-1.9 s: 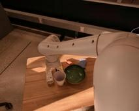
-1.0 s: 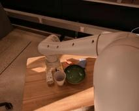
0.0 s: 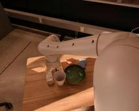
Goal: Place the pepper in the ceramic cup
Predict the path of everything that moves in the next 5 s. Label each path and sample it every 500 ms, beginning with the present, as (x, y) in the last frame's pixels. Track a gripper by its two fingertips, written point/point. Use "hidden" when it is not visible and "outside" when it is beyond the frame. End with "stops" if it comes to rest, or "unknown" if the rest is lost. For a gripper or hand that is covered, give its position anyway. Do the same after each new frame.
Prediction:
robot's right gripper: (48, 73)/(62, 72) (49, 70)/(61, 66) (59, 62)/(69, 56) (62, 60)/(71, 53) (62, 56)/(69, 48) (69, 59)/(77, 54) (69, 59)/(77, 54) (68, 61)/(75, 56) (69, 64)/(75, 60) (67, 66)/(73, 61) (68, 66)/(71, 63)

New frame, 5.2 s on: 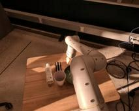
red chili pepper: (69, 62) (70, 58) (68, 56) (65, 55) (62, 56) (58, 56) (57, 61) (56, 66) (54, 71) (54, 72) (56, 72)
robot's right gripper: (69, 65)/(70, 64) (70, 59)/(71, 58) (67, 53)/(69, 52) (64, 56)/(65, 55) (61, 58)/(62, 57) (58, 57)/(60, 56) (57, 63)/(58, 62) (53, 70)/(54, 68) (54, 74)/(55, 72) (53, 74)/(54, 72) (57, 74)/(57, 73)

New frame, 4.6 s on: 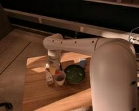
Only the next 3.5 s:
red chili pepper: (54, 72) (56, 72) (58, 74) (59, 76) (60, 78) (59, 76) (58, 75) (57, 75)
robot's right gripper: (54, 74)/(55, 72) (57, 74)/(58, 73) (56, 75)/(57, 73) (55, 78)/(56, 77) (60, 79)/(61, 77) (58, 79)/(61, 75) (53, 80)/(59, 70) (54, 80)/(60, 71)

